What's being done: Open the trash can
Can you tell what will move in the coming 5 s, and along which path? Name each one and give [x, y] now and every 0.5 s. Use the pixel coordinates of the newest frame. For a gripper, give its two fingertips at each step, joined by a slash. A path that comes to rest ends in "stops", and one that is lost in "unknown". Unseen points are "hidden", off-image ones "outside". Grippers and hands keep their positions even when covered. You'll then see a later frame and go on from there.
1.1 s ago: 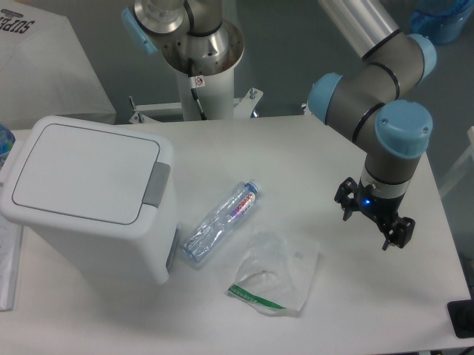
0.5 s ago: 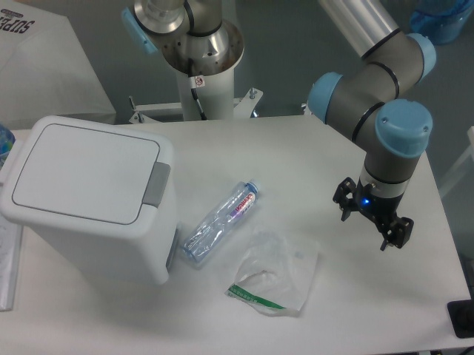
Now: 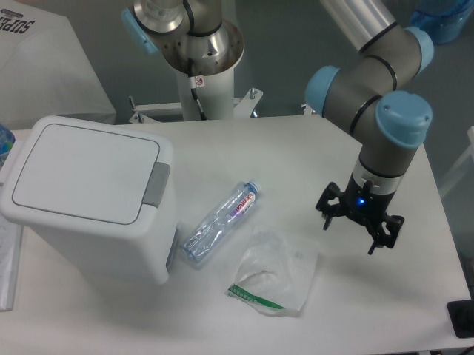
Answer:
white trash can lid: [86, 173] [86, 173] [86, 173] [86, 173] [86, 173] [86, 173] [60, 156] [26, 134] [24, 134] stops
gripper: [371, 249]/[330, 227] [330, 265]/[284, 249] [294, 248]/[244, 230] [245, 214]/[193, 191] [213, 214]/[164, 188] [214, 216]/[166, 191] [214, 216]/[166, 192] [216, 216]/[167, 191] [305, 245]/[252, 225] [388, 259]/[338, 243] [372, 254]/[330, 230]

